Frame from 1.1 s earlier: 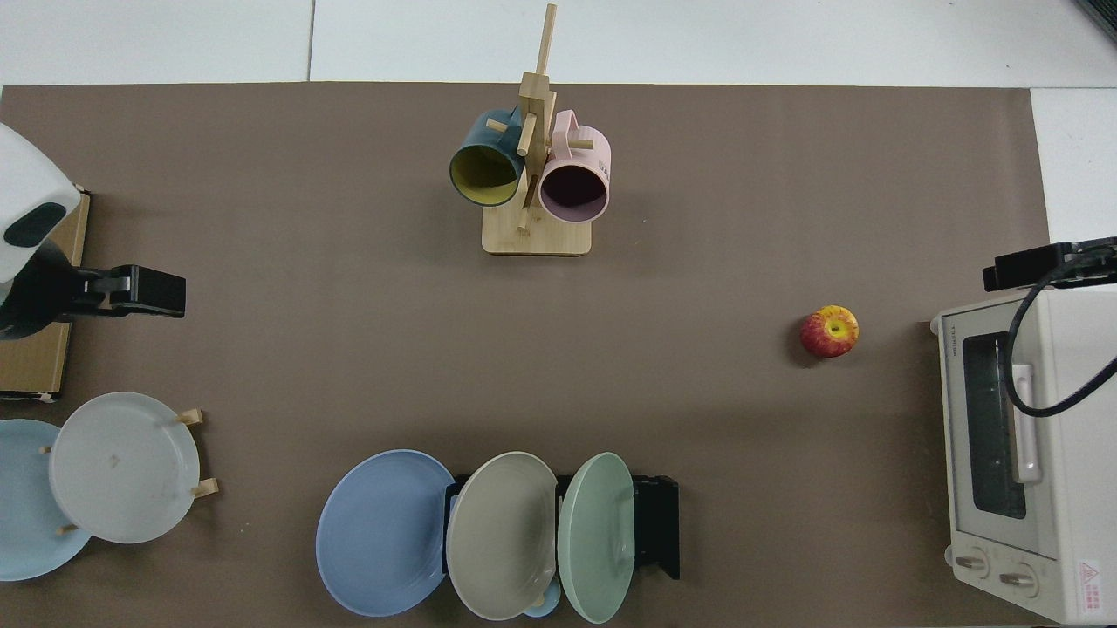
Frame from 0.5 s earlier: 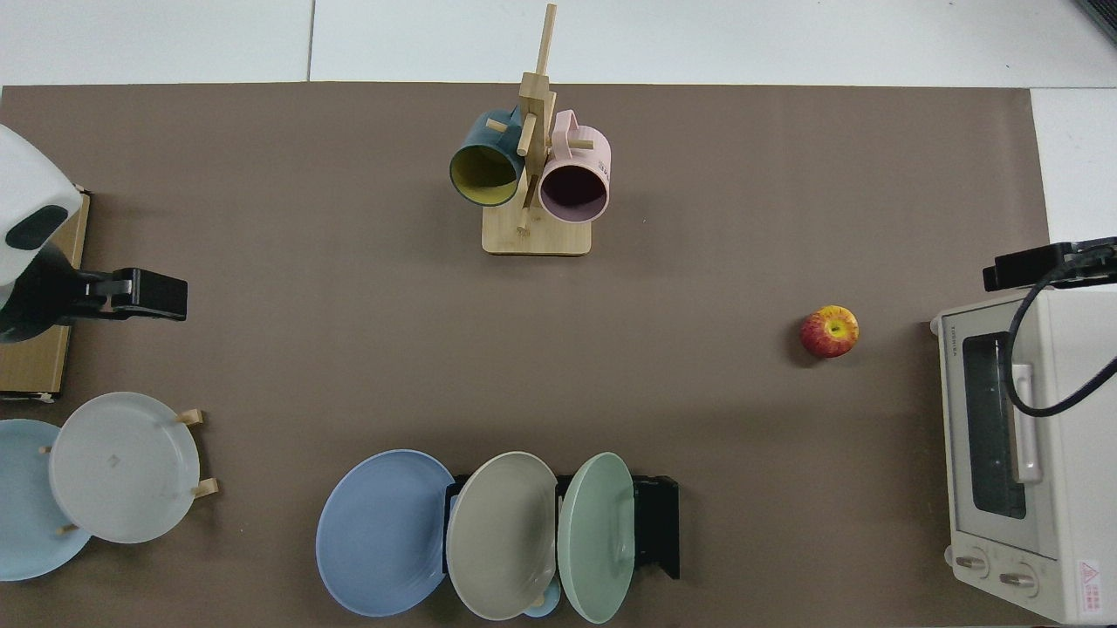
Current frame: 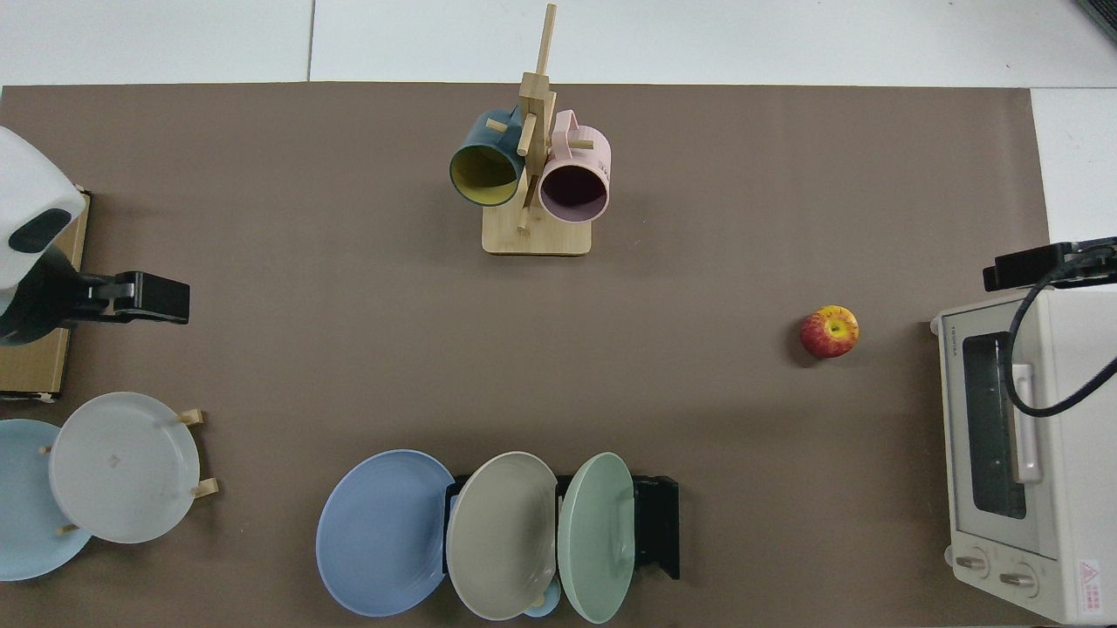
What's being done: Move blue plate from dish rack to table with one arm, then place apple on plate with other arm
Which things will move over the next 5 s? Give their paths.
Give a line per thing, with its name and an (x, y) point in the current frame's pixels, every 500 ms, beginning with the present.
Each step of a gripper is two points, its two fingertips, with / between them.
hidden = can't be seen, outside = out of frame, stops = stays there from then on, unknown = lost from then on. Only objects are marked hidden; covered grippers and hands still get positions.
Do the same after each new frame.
blue plate: (384, 532) (384, 532) (384, 532) (384, 532) (384, 532) (385, 530) (369, 514) (352, 429) (429, 369) (540, 356) (551, 367)
robot's left gripper: (179, 313)/(74, 318) (210, 338)/(107, 339) (320, 411)/(223, 416) (351, 480)/(265, 490) (364, 509)/(293, 517) (333, 513)/(315, 514) (320, 518)/(314, 519) (266, 464)/(259, 465) (368, 354)/(363, 356) (484, 369)/(479, 371) (491, 380)/(487, 382)
robot's right gripper: (1081, 276)/(991, 281) (1081, 276)/(991, 281) (1081, 276)/(991, 281) (1081, 276)/(991, 281) (1081, 276)/(991, 281) (1081, 276)/(991, 281) (1089, 277)/(1000, 281) (1009, 283)/(926, 282) (913, 297)/(844, 295) (868, 316)/(804, 313) (851, 329)/(792, 326)

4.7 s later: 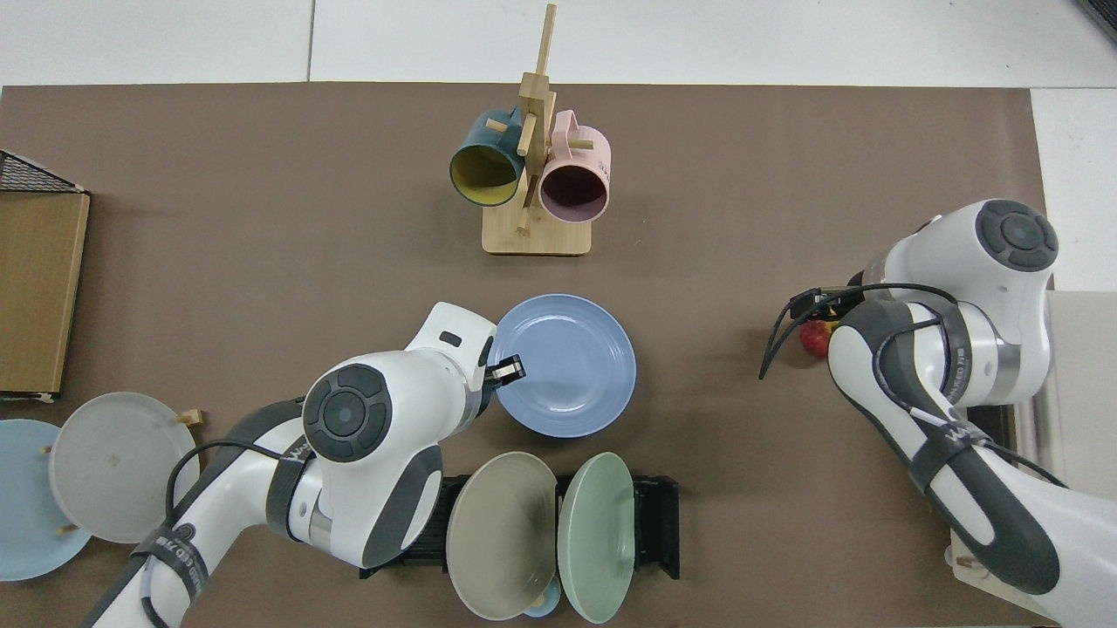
blue plate: (562, 365) (546, 368) stops
red and yellow apple: (829, 331) (827, 331) (846, 313) (866, 291) (817, 290) (675, 307) hidden hidden hidden (543, 384) (543, 384)
robot's left gripper: (498, 378)/(494, 379) (480, 378)/(476, 379) (488, 373)/(453, 382) (424, 341)/(351, 352) (253, 325)/(158, 329) (194, 334)/(94, 337) (189, 327)/(89, 331) (188, 326)/(88, 330) (187, 325)/(87, 329) (189, 325)/(90, 328) (204, 323)/(110, 330)
robot's right gripper: (860, 321)/(798, 318) (844, 331)/(795, 328) (860, 308)/(809, 306) (897, 280)/(841, 278) (840, 284)/(785, 284) (695, 311)/(643, 303) (590, 323)/(541, 315) (552, 371)/(504, 365) (585, 367)/(522, 356) (693, 306)/(619, 294) (921, 228)/(841, 238)

